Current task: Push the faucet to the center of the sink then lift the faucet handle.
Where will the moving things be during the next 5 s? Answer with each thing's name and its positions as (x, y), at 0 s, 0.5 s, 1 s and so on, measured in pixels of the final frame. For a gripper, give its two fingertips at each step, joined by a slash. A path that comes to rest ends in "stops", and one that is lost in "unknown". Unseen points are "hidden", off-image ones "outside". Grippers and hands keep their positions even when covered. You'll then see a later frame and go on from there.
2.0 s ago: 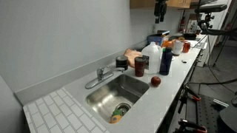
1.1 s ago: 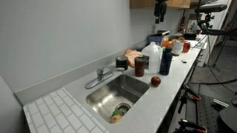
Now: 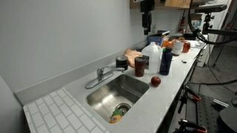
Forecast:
gripper: (149, 32)/(146, 35) (136, 42)/(134, 46) (129, 49)/(126, 54) (128, 50)/(125, 55) (123, 56)/(120, 62) (123, 62)/(120, 68) (124, 64)/(121, 70) (123, 64)/(121, 70) (122, 66)/(120, 72) (122, 64)/(120, 71) (117, 61)/(114, 68)

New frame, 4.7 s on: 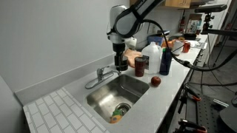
gripper: (121, 63)/(118, 69) (114, 61)/(111, 68) (112, 63)/(109, 69) (106, 59)/(103, 66) (104, 57)/(100, 64) (108, 58)/(105, 65) (108, 59)/(105, 66) (106, 60)/(103, 66) (111, 64)/(108, 70) (111, 61)/(108, 68) (109, 58)/(106, 65)

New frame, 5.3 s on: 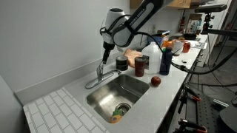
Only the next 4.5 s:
gripper: (107, 56)/(104, 63) (104, 54)/(102, 62) (105, 55)/(103, 63) (112, 55)/(108, 62) (118, 50)/(114, 56) (126, 47)/(122, 51) (132, 45)/(129, 49) stops

